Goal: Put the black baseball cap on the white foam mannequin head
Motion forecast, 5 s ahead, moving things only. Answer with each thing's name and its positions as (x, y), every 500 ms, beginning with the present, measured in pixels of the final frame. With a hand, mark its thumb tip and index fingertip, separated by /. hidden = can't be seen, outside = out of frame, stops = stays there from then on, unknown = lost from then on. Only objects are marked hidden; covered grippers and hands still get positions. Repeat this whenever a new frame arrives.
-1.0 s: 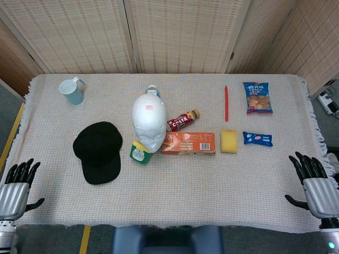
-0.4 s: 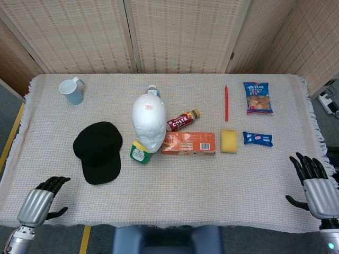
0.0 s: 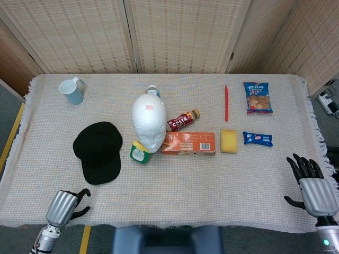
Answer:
black baseball cap: (99, 152) (99, 152) (99, 152) (99, 151) (97, 149) (93, 143) (84, 130) (85, 105) (117, 92) (148, 103) (150, 128)
left robot hand: (90, 207)/(90, 196) (102, 195)/(102, 188) (108, 188)/(109, 180) (107, 183)/(107, 175) (100, 178)/(100, 169) (89, 170)/(87, 161) (76, 151)/(71, 144) (79, 129)/(75, 123) (109, 115)/(105, 110) (143, 129)/(141, 124) (145, 158)/(145, 153)
right robot hand: (284, 197)/(287, 158) (286, 196)/(288, 157) (289, 193)/(293, 154) (290, 192)/(295, 154) (289, 194)/(293, 155) (288, 195)/(290, 156) (286, 198)/(288, 158) (289, 198)/(292, 158) (291, 197)/(296, 156) (295, 195)/(301, 154) (296, 195)/(302, 154)

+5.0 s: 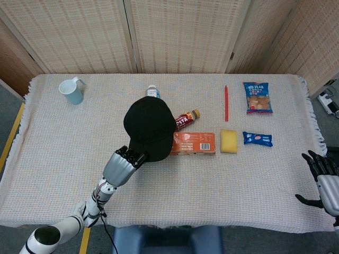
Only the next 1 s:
left robot hand: (145, 158)/(145, 153) (141, 160)/(143, 143) (88, 173)/(87, 144)

